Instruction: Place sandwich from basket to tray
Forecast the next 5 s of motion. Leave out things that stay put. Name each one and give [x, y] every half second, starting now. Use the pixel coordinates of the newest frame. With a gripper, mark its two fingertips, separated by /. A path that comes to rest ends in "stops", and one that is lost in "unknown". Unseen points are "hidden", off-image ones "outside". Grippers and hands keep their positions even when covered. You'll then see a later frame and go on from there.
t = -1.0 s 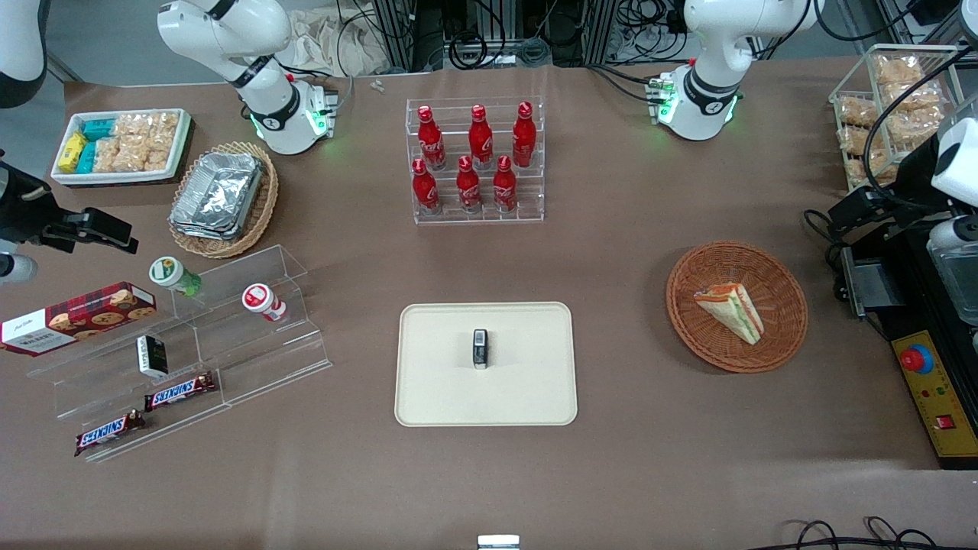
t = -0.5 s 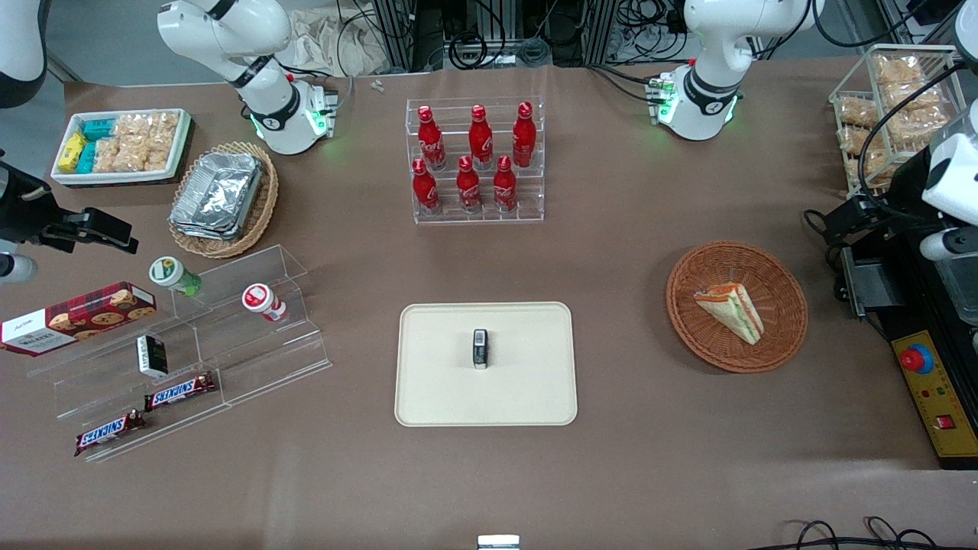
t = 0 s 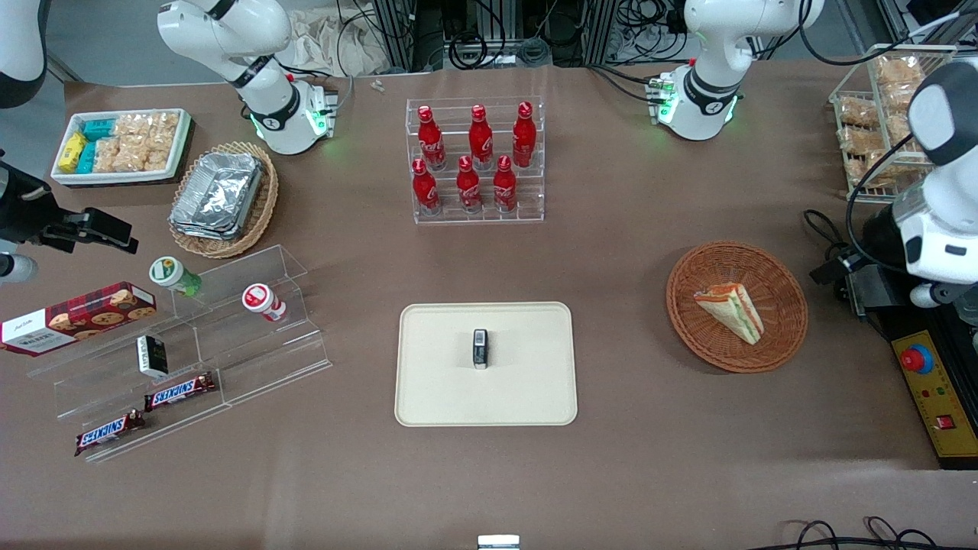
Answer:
wrapped triangular sandwich: [732, 310] [732, 310] [732, 310] [732, 310] [732, 310] [731, 310] [738, 309] [708, 312] [669, 315] [619, 335] [562, 375]
gripper: [816, 279]/[855, 254] [782, 310]/[801, 271] [741, 323]/[756, 285] [735, 321]/[749, 283] [727, 320]/[741, 283] [726, 320]/[736, 293] [732, 314]/[737, 303] [785, 277]/[791, 270] [752, 262]/[762, 259] [600, 313]/[609, 313] [555, 360]/[562, 359]

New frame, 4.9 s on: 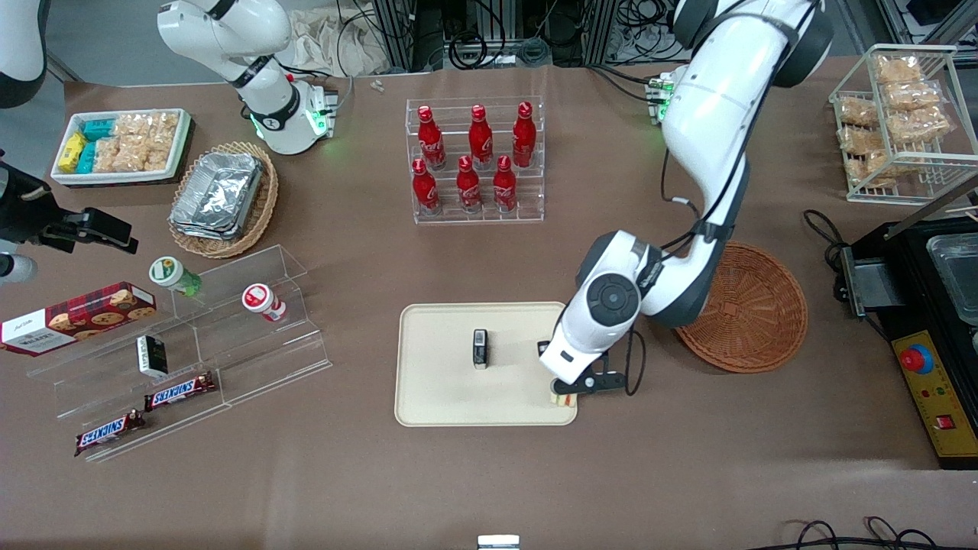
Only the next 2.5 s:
gripper: [560, 358]/[568, 357] [549, 363]/[556, 362] [538, 369]/[566, 363] [574, 365]/[620, 352] [721, 313]/[776, 300] [835, 278]/[893, 267]

